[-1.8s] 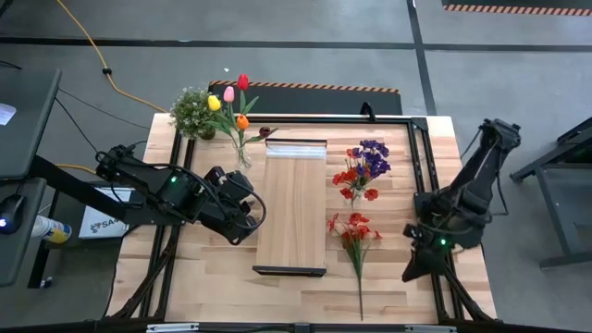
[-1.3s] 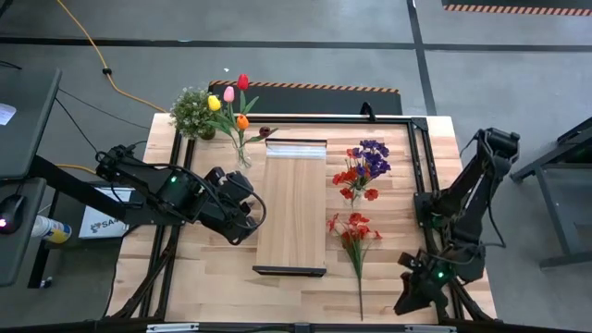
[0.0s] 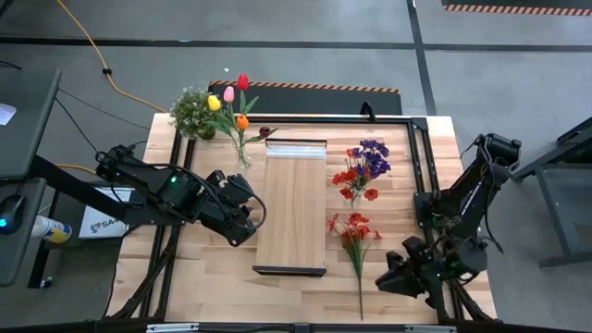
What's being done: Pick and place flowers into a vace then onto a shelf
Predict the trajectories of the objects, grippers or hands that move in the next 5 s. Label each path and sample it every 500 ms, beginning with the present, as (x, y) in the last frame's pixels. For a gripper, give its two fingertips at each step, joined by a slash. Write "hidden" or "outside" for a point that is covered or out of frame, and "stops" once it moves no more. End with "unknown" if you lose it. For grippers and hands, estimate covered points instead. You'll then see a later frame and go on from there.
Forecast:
robot's right gripper: (380, 290)/(376, 286) (404, 267)/(400, 260) (429, 264)/(425, 256) (388, 265)/(387, 259) (389, 252)/(391, 249) (392, 262)/(396, 259) (370, 278)/(374, 275) (367, 273)/(371, 271) stops

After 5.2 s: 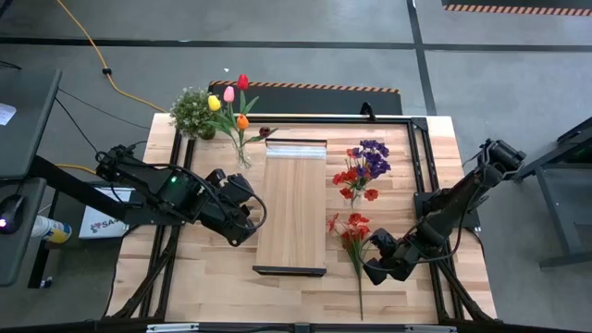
red flower bunch with green stem: (355, 252) (355, 252) (355, 252) (355, 252) (355, 253) (356, 258) (359, 260) (375, 251) (386, 246) (380, 257) (382, 249)
robot's right gripper: (367, 274)/(375, 269) (360, 292)/(369, 286) (352, 283)/(361, 278) (353, 280)/(361, 277) (363, 286)/(366, 285) (368, 288)/(368, 288) (375, 291)/(375, 291) (398, 272)/(398, 272) (417, 275)/(417, 275) (417, 292)/(417, 292) (410, 305)/(410, 305)

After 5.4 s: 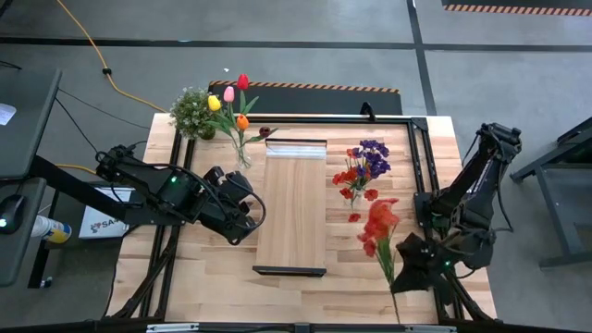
red flower bunch with green stem: (383, 243) (438, 207) (445, 201) (453, 195) (430, 199) (406, 202) (392, 186) (384, 177) (377, 174) (374, 177) (371, 181)
robot's right gripper: (393, 292)/(393, 292) (394, 252)/(394, 252) (412, 204)/(412, 204) (404, 195)/(404, 195) (400, 204)/(400, 204) (383, 203)/(383, 203) (377, 184)/(377, 184) (374, 178)/(374, 178) (367, 177)/(367, 177) (364, 183)/(364, 183) (361, 187)/(361, 187)

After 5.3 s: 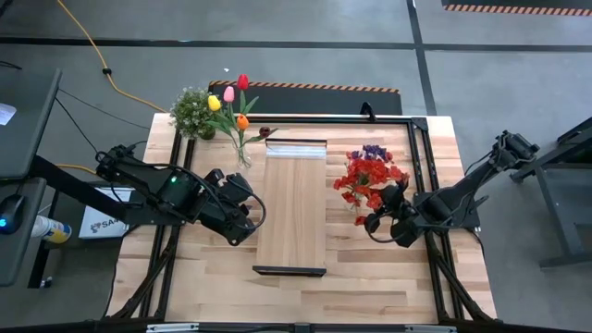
red flower bunch with green stem: (369, 183) (364, 189) (359, 196) stops
robot's left gripper: (245, 198)/(251, 208) (245, 198)/(251, 208) (245, 198)/(251, 208) (244, 201)/(250, 211) (240, 216)/(247, 224) (235, 217)/(244, 223) (223, 198)/(233, 201) (211, 171)/(220, 175) (207, 162)/(230, 170) (214, 157)/(233, 160) (212, 160)/(230, 161)
robot's right gripper: (361, 188)/(361, 188) (362, 198)/(365, 191) (371, 214)/(372, 206) (385, 234)/(385, 229) (394, 247)/(393, 243) (399, 261)/(395, 256) (419, 265)/(412, 261) (421, 236)/(413, 231) (418, 212)/(412, 206) (414, 207)/(408, 201) (409, 190)/(405, 185)

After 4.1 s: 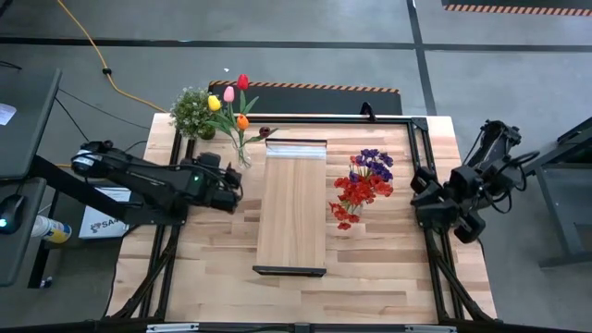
robot's left gripper: (208, 158)/(231, 165) (217, 159)/(236, 162) (213, 163)/(230, 164) (214, 165)/(232, 168) (217, 160)/(235, 164) (227, 160)/(244, 164) (225, 156)/(243, 164) (229, 159)/(246, 167) (231, 163)/(247, 172) (231, 159)/(247, 167) (234, 156)/(250, 163)
robot's right gripper: (417, 210)/(411, 204) (412, 204)/(407, 198) (408, 188)/(404, 182) stops

